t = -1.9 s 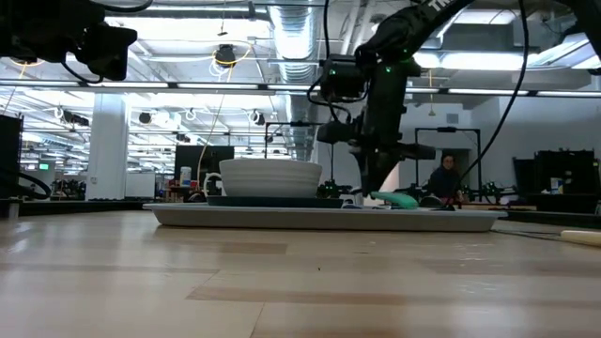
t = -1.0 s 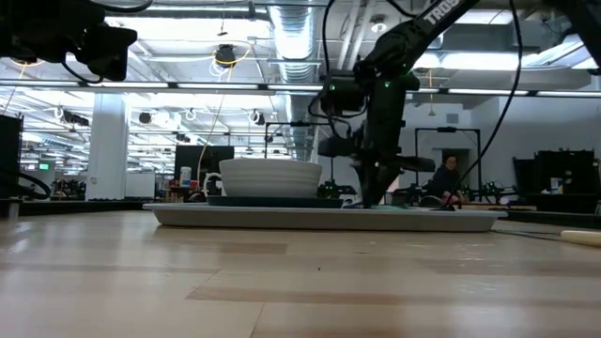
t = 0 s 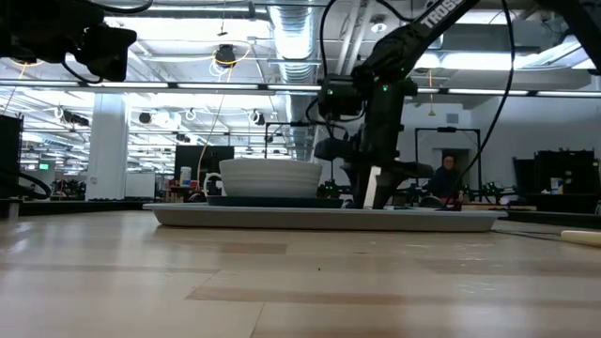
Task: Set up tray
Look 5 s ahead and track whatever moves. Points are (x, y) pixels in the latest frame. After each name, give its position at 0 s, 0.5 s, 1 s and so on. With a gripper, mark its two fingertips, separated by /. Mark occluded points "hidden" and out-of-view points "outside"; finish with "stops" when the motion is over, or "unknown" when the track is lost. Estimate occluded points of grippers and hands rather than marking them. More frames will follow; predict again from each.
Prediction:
robot's left gripper: (133, 33)/(103, 15) (133, 33)/(103, 15) (128, 35)/(97, 16) (126, 27)/(93, 6) (126, 28)/(93, 6) (126, 31)/(93, 10) stops
robot's right gripper: (359, 214)/(373, 216) (381, 165)/(395, 169) (483, 114)/(496, 116) (560, 169)/(577, 174) (579, 211)/outside (553, 215)/(574, 219) (563, 245)/(585, 250) (597, 252)/outside outside outside (533, 167)/(536, 167)

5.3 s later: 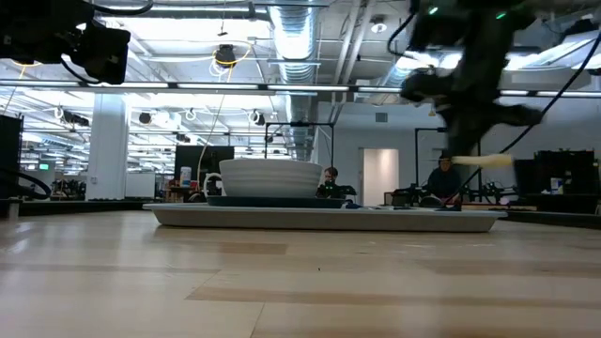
cream-handled utensil: (472, 161) (436, 200) (437, 206) (438, 211) stops
robot's left gripper: (126, 33)/(93, 13) (126, 33)/(93, 14) (126, 35)/(93, 16) (125, 37)/(92, 17) (151, 20)/(135, 2) (145, 49)/(133, 30) (146, 70)/(134, 50) (144, 67)/(130, 47) stops
robot's right gripper: (459, 162)/(461, 162) (419, 199)/(421, 200) (423, 213)/(425, 214) (419, 212)/(434, 215) (400, 161)/(424, 173) (367, 36)/(374, 61) outside (504, 34)/(478, 63) (517, 29)/(486, 58) stops

